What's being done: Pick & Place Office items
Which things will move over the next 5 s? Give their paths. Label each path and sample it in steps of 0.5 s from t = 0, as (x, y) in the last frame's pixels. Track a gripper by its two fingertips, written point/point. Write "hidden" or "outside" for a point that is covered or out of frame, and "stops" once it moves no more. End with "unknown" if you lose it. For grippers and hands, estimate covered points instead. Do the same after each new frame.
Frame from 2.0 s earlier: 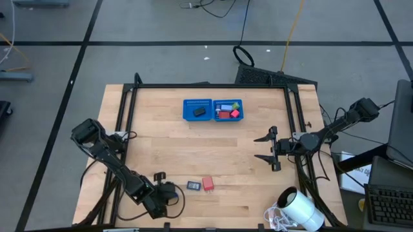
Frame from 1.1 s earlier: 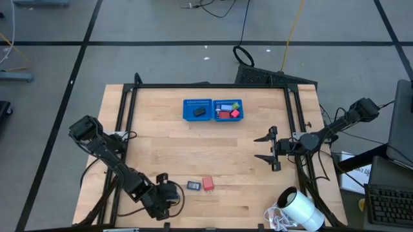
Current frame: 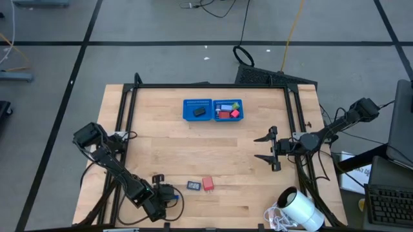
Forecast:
small blue rectangular item: (172, 197) (181, 201) (189, 205) (199, 202) (217, 174) (226, 139) (220, 113) (208, 103) (195, 103) (192, 105) (191, 108)
robot's left gripper: (170, 195)/(170, 202) (170, 196)/(170, 199) (178, 205)/(178, 208) (199, 205)/(199, 207) (220, 176)/(220, 179) (226, 139)/(227, 141) (221, 112)/(222, 114) (204, 102)/(205, 104) (193, 104)/(195, 105) (190, 108)/(192, 109) (190, 109)/(192, 110)

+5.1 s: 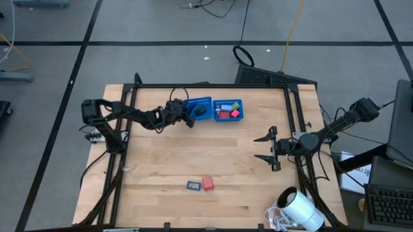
robot's left gripper: (191, 109)/(192, 110) (191, 109)/(193, 110) (190, 107)/(195, 110) (194, 105)/(198, 109) (202, 127)/(201, 132) (191, 177)/(187, 184) (195, 189)/(195, 197) (192, 182)/(192, 196) (193, 179)/(193, 193) (193, 182)/(192, 193) (193, 184)/(193, 191)

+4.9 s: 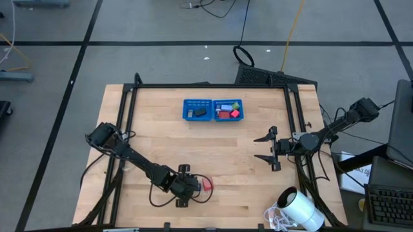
dark box with grey label: (194, 186) (194, 186) (194, 186) (194, 186) (194, 186) (194, 186) (194, 186) (194, 186) (196, 183) (203, 176) (213, 162)
robot's left gripper: (193, 184)/(193, 192) (194, 183)/(193, 191) (194, 183)/(193, 190) (194, 183)/(193, 190) (194, 182)/(193, 191) (194, 182)/(194, 191) (194, 183)/(194, 190) (194, 183)/(194, 190) (195, 181)/(195, 188) (202, 175)/(202, 183) (213, 158)/(213, 165)

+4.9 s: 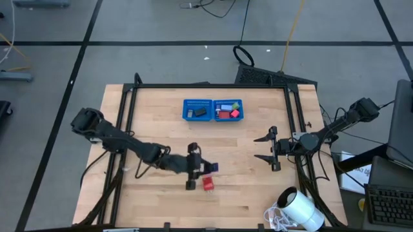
dark box with grey label: (212, 168) (216, 139) (209, 116) (204, 110) (200, 109) (196, 108) (195, 111) stops
robot's left gripper: (211, 164)/(211, 171) (214, 137)/(216, 144) (210, 114)/(212, 119) (198, 103)/(202, 106) (195, 104)/(199, 107) (193, 104)/(198, 108) (192, 106)/(198, 110) (201, 113)/(203, 118) (203, 127)/(204, 132) (207, 167)/(203, 174) (212, 187)/(211, 202)

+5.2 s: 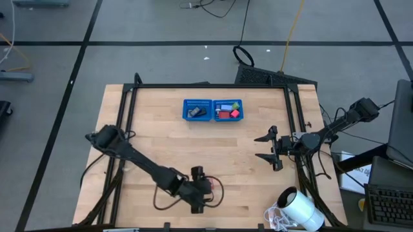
red charger plug: (208, 184) (209, 184) (210, 185) hidden (208, 182) (209, 180) (210, 176) (211, 171) (212, 167) (212, 163) (212, 159)
robot's left gripper: (211, 183)/(212, 198) (210, 175)/(212, 188) (209, 177)/(211, 190) (205, 179)/(206, 191) (201, 181)/(208, 190) (203, 178)/(209, 187) (206, 176)/(210, 184) (208, 172)/(211, 181) (209, 158)/(210, 167) (211, 154)/(212, 164) (209, 153)/(210, 163)
robot's right gripper: (256, 154)/(254, 141) (256, 154)/(254, 141) (255, 154)/(254, 141) (255, 154)/(254, 141) (255, 154)/(254, 141) (255, 155)/(254, 142) (255, 155)/(254, 142) (256, 153)/(254, 141) (246, 154)/(246, 145) (226, 159)/(228, 151) (214, 163)/(216, 156)

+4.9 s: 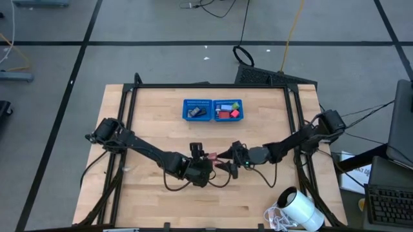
red charger plug: (212, 159) (214, 159) (214, 159) (216, 160) (224, 155) (226, 153) (226, 153) (226, 144) (232, 117) (236, 108) (236, 111)
robot's left gripper: (209, 154)/(210, 163) (211, 154)/(212, 163) (211, 154)/(212, 164) (208, 161)/(210, 175) (203, 173)/(202, 191) (181, 143)/(182, 158) (160, 130)/(158, 143) (161, 130)/(161, 142) (159, 125)/(162, 137) stops
robot's right gripper: (215, 164)/(216, 156) (214, 162)/(216, 155) (214, 163)/(215, 158) (216, 165)/(216, 161) (226, 158)/(226, 155) (228, 156)/(228, 153) (228, 156)/(228, 153) (228, 153)/(228, 149) (229, 120)/(231, 117) (235, 110)/(238, 108) (232, 110)/(241, 106)

